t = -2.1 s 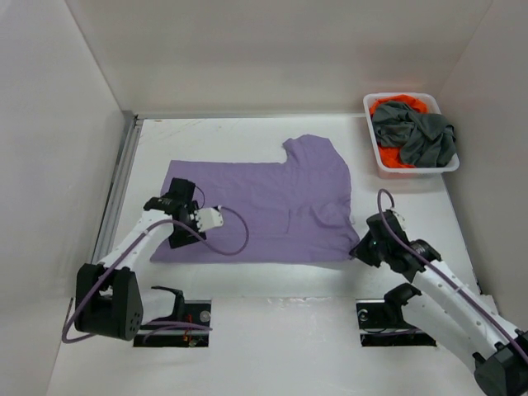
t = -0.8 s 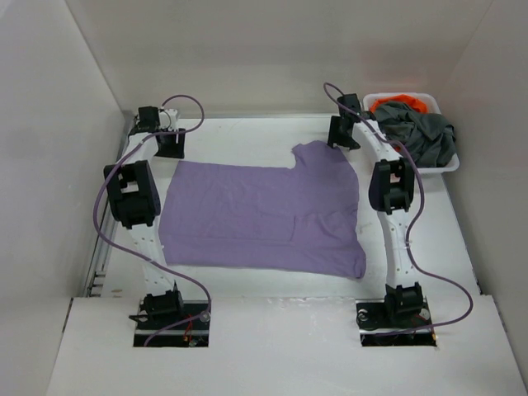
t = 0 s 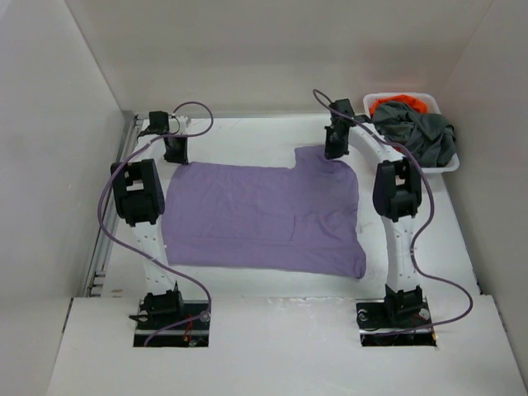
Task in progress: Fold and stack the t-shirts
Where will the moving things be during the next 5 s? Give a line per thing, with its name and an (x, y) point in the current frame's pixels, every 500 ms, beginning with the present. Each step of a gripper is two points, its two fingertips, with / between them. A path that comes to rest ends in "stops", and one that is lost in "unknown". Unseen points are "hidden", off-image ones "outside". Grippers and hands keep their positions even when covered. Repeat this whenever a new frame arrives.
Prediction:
purple t-shirt: (267, 214) (261, 224) (261, 232) (261, 236) stops
robot's left gripper: (187, 163)/(188, 163) (163, 172)/(165, 173) (164, 204)/(166, 205) (166, 205)/(168, 206) (154, 201)/(165, 211) (154, 180)/(169, 188) (162, 187)/(177, 194) (162, 187)/(177, 194) (160, 188)/(176, 194) (158, 178)/(173, 185) (276, 197)/(279, 217)
robot's right gripper: (330, 158)/(330, 158) (336, 189)/(336, 189) (343, 228)/(343, 228) (347, 237)/(347, 237) (336, 224)/(343, 226) (300, 199)/(313, 198) (302, 205)/(313, 204) (309, 212)/(309, 212) (297, 244)/(297, 244) (283, 260)/(290, 258) (331, 215)/(343, 220)

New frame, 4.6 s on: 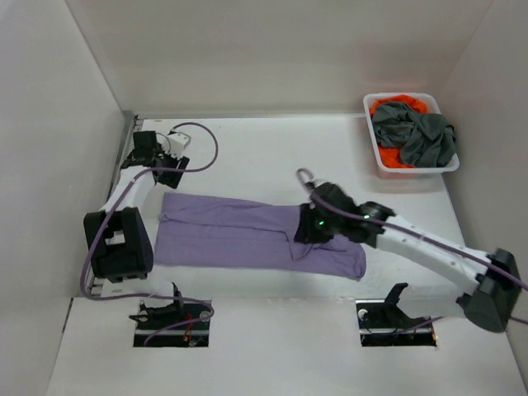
purple t-shirt: (260, 236) (260, 236) (260, 236) (260, 236) (260, 236) (260, 236) (260, 236) (260, 229) (260, 211) (260, 195) (262, 191)
robot's left gripper: (163, 171)/(179, 179) (298, 225)/(298, 246) (308, 248)/(307, 263) (299, 255)/(299, 258) (293, 255)/(292, 260) (290, 238)/(286, 256) (185, 171)/(199, 183) (164, 191)/(167, 193) (145, 194)/(158, 199) (169, 197)/(182, 205) (180, 207)/(191, 217)
robot's right gripper: (295, 238)/(302, 238) (327, 215)/(339, 221) (326, 236)/(335, 240) (335, 244)/(335, 244) (336, 261)/(340, 263) (344, 250)/(352, 253) (350, 201)/(365, 207) (340, 203)/(341, 203) (300, 120)/(322, 124) (325, 148)/(348, 155) (320, 132)/(323, 134)

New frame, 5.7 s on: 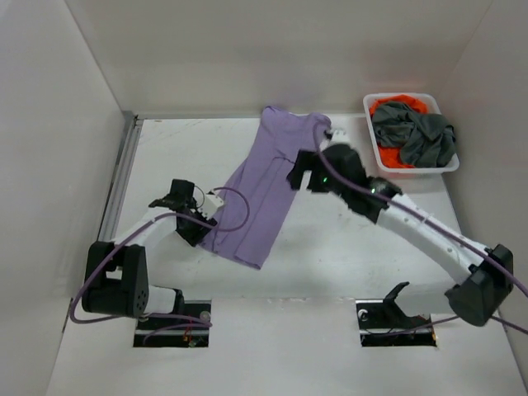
purple t-shirt: (265, 186) (263, 186) (264, 187) (277, 202) (278, 203) (278, 204) (279, 205) stops
robot's left gripper: (188, 228)/(199, 240) (167, 216)/(184, 228) (164, 217)/(182, 228) (229, 229)/(226, 250) (233, 255)/(225, 272) (216, 243)/(215, 263) (217, 246)/(215, 266) (231, 254)/(224, 273) (249, 253)/(240, 266) (243, 267)/(241, 270) (241, 273)/(240, 276)
robot's right gripper: (288, 177)/(315, 178) (246, 257)/(265, 257) (255, 257)/(255, 257) (291, 277)/(293, 277) (271, 263)/(280, 263) (244, 271)/(258, 269) (248, 275)/(249, 275) (262, 283)/(264, 283) (279, 270)/(291, 271) (295, 279)/(309, 283) (300, 284)/(300, 284)

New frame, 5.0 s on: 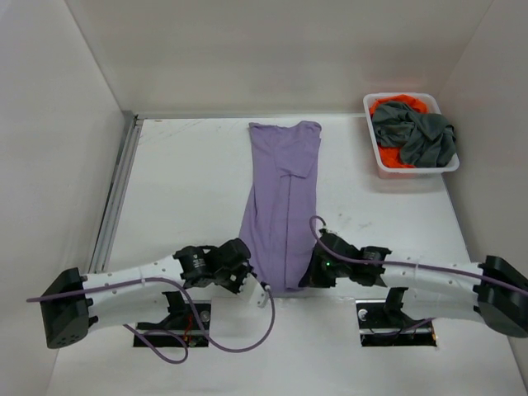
purple t-shirt: (282, 208) (283, 187) (283, 173) (283, 172) (283, 172) (283, 172) (283, 172) (283, 172) (283, 172) (282, 180) (279, 196)
robot's left gripper: (241, 273)/(240, 276) (251, 195)/(251, 198) (253, 163)/(254, 166) (254, 154)/(257, 162) (220, 132)/(229, 148) (252, 155)/(257, 171) (241, 135)/(250, 149) (238, 169)/(242, 188) (249, 193)/(250, 211) (252, 201)/(252, 205) (245, 223)/(245, 226)
robot's right gripper: (300, 284)/(300, 284) (315, 219)/(315, 219) (311, 174)/(311, 174) (311, 163)/(320, 166) (330, 169)/(335, 170) (307, 180)/(310, 181) (308, 153)/(310, 153) (323, 182)/(338, 187) (302, 213)/(315, 218) (307, 218)/(308, 218) (305, 238)/(305, 238)

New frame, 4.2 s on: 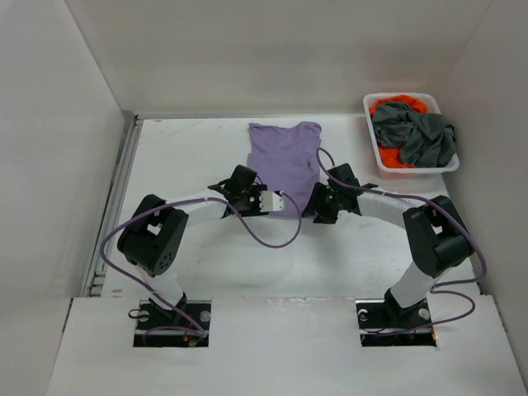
purple t-shirt: (283, 172) (280, 188) (281, 218) (284, 246) (286, 238) (290, 229) (289, 229) (281, 220) (276, 215) (273, 214) (249, 198)
robot's left gripper: (252, 197)/(252, 208) (251, 203)/(251, 207) (240, 249)/(240, 253) (242, 236)/(243, 240) (258, 200)/(260, 203) (246, 169)/(255, 179) (247, 221)/(256, 230) (235, 218)/(240, 221) (235, 211)/(255, 221) (245, 218)/(258, 224) (221, 202)/(224, 203)
robot's right gripper: (302, 216)/(313, 221) (308, 219)/(308, 219) (299, 274)/(299, 274) (316, 259)/(316, 259) (328, 225)/(328, 225) (331, 202)/(340, 206) (319, 239)/(332, 243) (305, 214)/(309, 215) (306, 214)/(317, 218) (313, 219)/(324, 223) (332, 211)/(342, 215)

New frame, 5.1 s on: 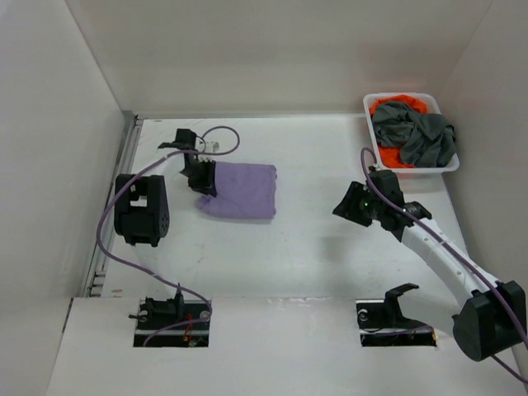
purple t-shirt: (238, 191) (174, 138) (164, 133) (159, 132) stops
dark grey-green t-shirt: (415, 134) (415, 134) (415, 134) (415, 134) (415, 134) (415, 134) (415, 127) (343, 199) (293, 253) (286, 261) (276, 250)
robot's left gripper: (213, 194)/(216, 195) (153, 146)/(157, 147) (119, 120)/(133, 125) (124, 115)/(142, 124) (194, 138)/(211, 150) (200, 162)/(217, 170) (186, 156)/(205, 164) (161, 150)/(184, 157) (172, 152)/(195, 161) (180, 181)/(201, 190) (176, 179)/(198, 189)
robot's right gripper: (333, 211)/(344, 216) (331, 203)/(342, 207) (314, 199)/(327, 202) (323, 190)/(336, 193) (418, 104)/(438, 115) (413, 135)/(419, 139) (421, 103)/(421, 103) (414, 65)/(414, 65) (312, 170)/(323, 172) (282, 262)/(301, 259) (274, 256)/(274, 256)

